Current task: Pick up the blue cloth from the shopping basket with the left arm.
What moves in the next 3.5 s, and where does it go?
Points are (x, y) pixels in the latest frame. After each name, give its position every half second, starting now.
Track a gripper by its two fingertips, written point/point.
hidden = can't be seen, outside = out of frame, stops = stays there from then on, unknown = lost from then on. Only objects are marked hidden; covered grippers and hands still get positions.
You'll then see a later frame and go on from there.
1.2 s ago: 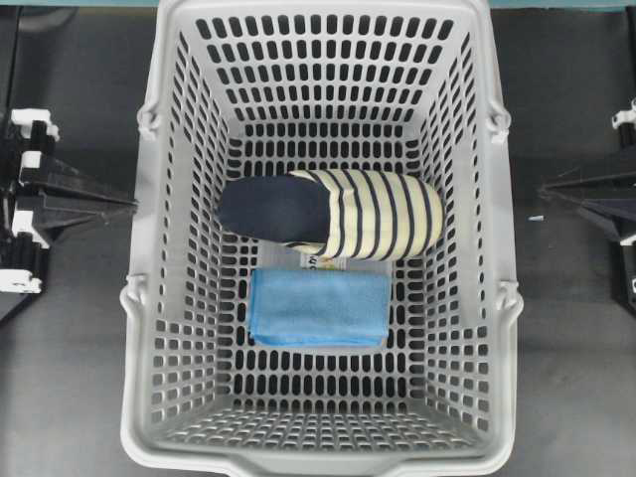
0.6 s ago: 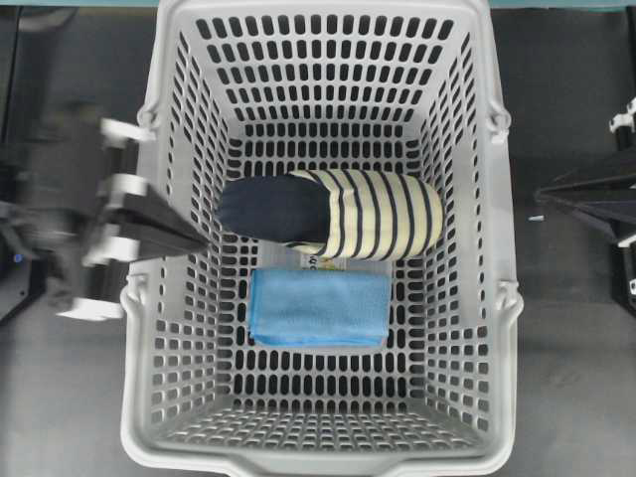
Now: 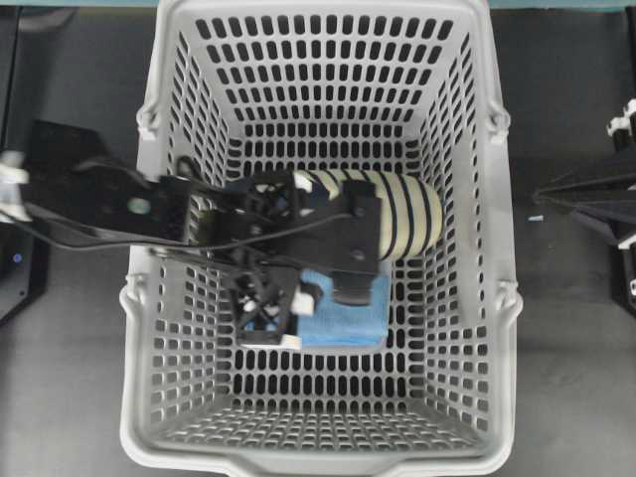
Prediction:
blue cloth: (319, 308) (319, 308) (325, 304) (327, 298) (325, 293) (322, 287) stops
robot's left gripper: (351, 270)/(348, 301) (344, 274)/(344, 340) (341, 299)/(341, 310) (366, 272)/(366, 286) (356, 268)/(356, 282) stops

